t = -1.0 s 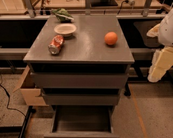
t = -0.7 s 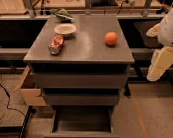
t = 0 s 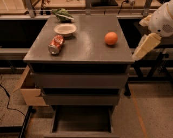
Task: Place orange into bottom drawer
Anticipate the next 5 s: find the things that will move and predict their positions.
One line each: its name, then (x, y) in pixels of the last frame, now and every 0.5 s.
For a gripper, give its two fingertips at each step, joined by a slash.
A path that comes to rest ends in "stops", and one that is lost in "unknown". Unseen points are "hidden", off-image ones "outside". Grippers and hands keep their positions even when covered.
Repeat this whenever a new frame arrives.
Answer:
orange: (111, 38) (111, 38) (111, 38) (111, 38) (111, 38) (111, 38) (111, 38) (110, 39) (110, 40) (109, 48) (107, 54)
robot gripper: (135, 58)/(141, 23) (123, 46)/(131, 20) (116, 43)/(126, 21) (111, 43)/(122, 25) (108, 44)/(119, 28) (106, 45)/(115, 31) (107, 43)/(111, 34) (107, 44)/(111, 34) (107, 46)/(112, 34) (107, 55)/(110, 42) (105, 62)/(108, 48)

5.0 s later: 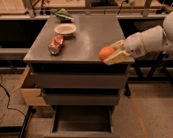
orange: (107, 54) (102, 73) (98, 91) (98, 93) (98, 99) (96, 107) (94, 116) (91, 120) (89, 122) (87, 120) (87, 120)
robot gripper: (105, 62)/(108, 48) (100, 81)/(103, 65) (95, 99)/(99, 84) (95, 101)/(99, 86) (96, 106)/(99, 92) (94, 114)/(98, 102) (91, 122)/(95, 112) (89, 125)/(93, 116) (86, 126)/(91, 118) (85, 124)/(89, 116) (85, 123)/(89, 116)

